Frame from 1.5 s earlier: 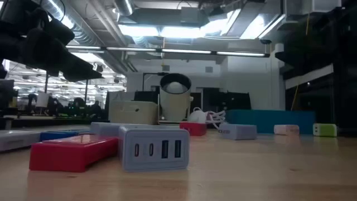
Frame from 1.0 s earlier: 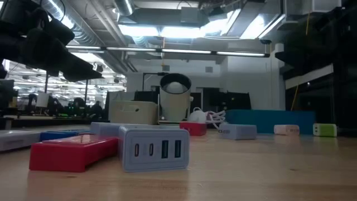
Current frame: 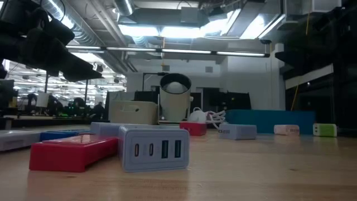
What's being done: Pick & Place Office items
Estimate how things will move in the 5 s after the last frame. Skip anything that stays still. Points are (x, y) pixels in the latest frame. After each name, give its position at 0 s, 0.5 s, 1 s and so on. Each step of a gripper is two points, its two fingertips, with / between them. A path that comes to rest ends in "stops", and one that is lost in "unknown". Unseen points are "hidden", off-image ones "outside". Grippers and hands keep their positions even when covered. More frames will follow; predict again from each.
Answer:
robot's left gripper: (102, 79)/(93, 71) (102, 79)/(93, 71) (102, 79)/(93, 71) (105, 72)/(100, 74) (108, 38)/(105, 22) (95, 14)/outside (99, 19)/outside outside (146, 29)/(152, 28) (163, 53)/(170, 50) (166, 56)/(173, 53)
robot's right gripper: (286, 48)/(275, 60) (285, 47)/(274, 59) (277, 40)/(278, 57) (280, 35)/(276, 57) (283, 33)/(278, 54) (273, 29)/(273, 50) (276, 35)/(278, 54) (254, 10)/(262, 27) (254, 36)/(265, 42) (264, 64)/(276, 66) (282, 105)/(300, 107)

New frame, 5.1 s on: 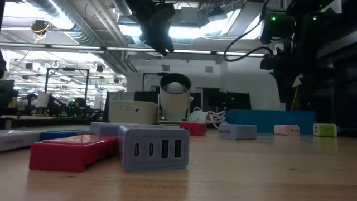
pink charger: (287, 130) (283, 130) (280, 130) (279, 130) (276, 130) (270, 130) (268, 129) (266, 128) (264, 125) (258, 110) (252, 95)
robot's left gripper: (166, 56)/(173, 53) (166, 58)/(171, 54) (162, 61)/(166, 57) (160, 63)/(165, 59) (159, 65)/(164, 61) (155, 72)/(160, 68) (154, 73)/(159, 69) (154, 73)/(159, 68) (156, 72)/(161, 67) (159, 70)/(166, 64) (162, 69)/(168, 63)
robot's right gripper: (282, 108)/(301, 110) (279, 126)/(302, 124) (272, 133)/(293, 131) (271, 132)/(288, 132) (271, 131)/(282, 131) (269, 139)/(287, 139) (270, 141)/(282, 141) (271, 141)/(275, 141) (256, 131)/(260, 132) (232, 91)/(234, 92) (255, 103)/(258, 103)

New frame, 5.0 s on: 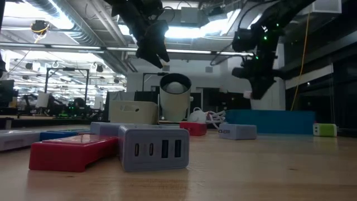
robot's right gripper: (255, 103)/(258, 103) (249, 104)/(261, 104) (287, 98)/(297, 97) (318, 107)/(335, 105) (307, 113)/(333, 110) (279, 119)/(308, 121) (268, 115)/(294, 121) (279, 115)/(303, 121) (260, 93)/(278, 94) (317, 94)/(309, 94) (338, 105)/(325, 106)

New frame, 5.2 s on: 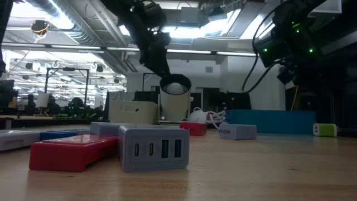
green charger: (325, 130) (325, 130) (325, 130) (325, 130) (325, 130) (313, 123) (293, 112) (273, 100) hidden hidden hidden
robot's left gripper: (163, 78)/(169, 75) (170, 88)/(175, 87) (169, 88)/(174, 88) (171, 86)/(177, 86) (171, 86)/(177, 86) (172, 86)/(177, 86) (174, 83)/(180, 83) (182, 62)/(188, 60) (175, 60)/(181, 57) (174, 56)/(181, 51) (181, 53)/(187, 45)
robot's right gripper: (342, 107)/(328, 108) (320, 124)/(310, 123) (336, 129)/(325, 127) (327, 129)/(318, 126) (332, 137)/(323, 133) (325, 137)/(319, 135) (319, 130)/(316, 129) (266, 95)/(266, 95) (263, 115)/(266, 115) (260, 114)/(267, 113) (223, 69)/(229, 75)

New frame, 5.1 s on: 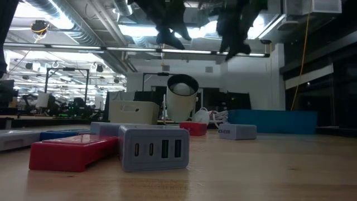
lavender four-port charger: (154, 148) (154, 148) (154, 148) (154, 148) (154, 148) (161, 151) (194, 164) stops
lavender charger: (118, 133) (118, 133) (118, 133) (118, 133) (127, 127) (135, 134) (148, 136) (211, 120) (235, 70) (240, 71) (245, 72)
robot's left gripper: (185, 50)/(191, 41) (176, 70)/(182, 54) (138, 72)/(158, 55) (98, 123)/(120, 118) (116, 112)/(139, 106) (125, 130)/(150, 124) (122, 155)/(145, 159) (198, 129)/(216, 124) (229, 81)/(240, 71) (223, 73)/(231, 65) (244, 77)/(250, 68)
robot's right gripper: (221, 57)/(226, 64) (225, 19)/(229, 28) (227, 9)/(230, 19) (224, 5)/(227, 15) (224, 1)/(227, 12) (223, 1)/(226, 12) (224, 1)/(226, 12) outside outside outside outside

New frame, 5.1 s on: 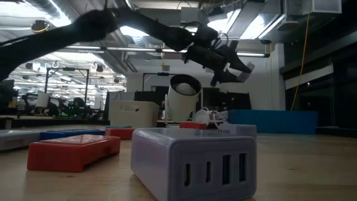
lavender charger with printed label: (238, 132) (238, 132) (238, 132) (238, 132) (238, 132) (238, 132) (238, 132) (247, 132) (249, 132) (251, 131) (262, 124)
robot's left gripper: (244, 81)/(251, 72) (242, 85)/(248, 77) (243, 84)/(253, 72) (243, 77)/(252, 66) (221, 90)/(235, 80) (225, 105)/(246, 94) (225, 116)/(249, 108) (225, 145)/(251, 142) (235, 142)/(261, 137) (237, 146)/(252, 146) (261, 111)/(275, 103)

